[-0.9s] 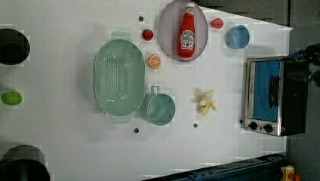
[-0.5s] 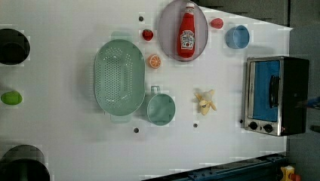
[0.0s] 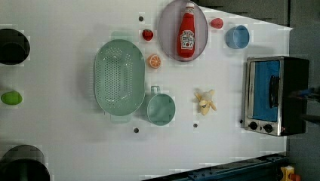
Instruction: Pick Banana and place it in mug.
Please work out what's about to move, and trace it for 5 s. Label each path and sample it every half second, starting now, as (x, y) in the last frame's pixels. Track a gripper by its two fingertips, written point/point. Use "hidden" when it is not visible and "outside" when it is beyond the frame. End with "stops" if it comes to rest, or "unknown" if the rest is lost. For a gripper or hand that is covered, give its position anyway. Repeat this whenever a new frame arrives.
plush peeled banana: (206, 102) (206, 102) (206, 103) (207, 105) (207, 104) (213, 102) (231, 102) (265, 108) (266, 118) (215, 131) (179, 127)
black robot gripper: (290, 95)/(301, 116) (241, 105)/(254, 121) (217, 98)/(231, 108) (206, 97)/(217, 103) (200, 96)/(207, 100) (203, 96)/(209, 99) (220, 96)/(225, 99) (263, 97)/(267, 101) (255, 106)/(259, 108) (202, 122)/(207, 125) (169, 117)/(175, 120)

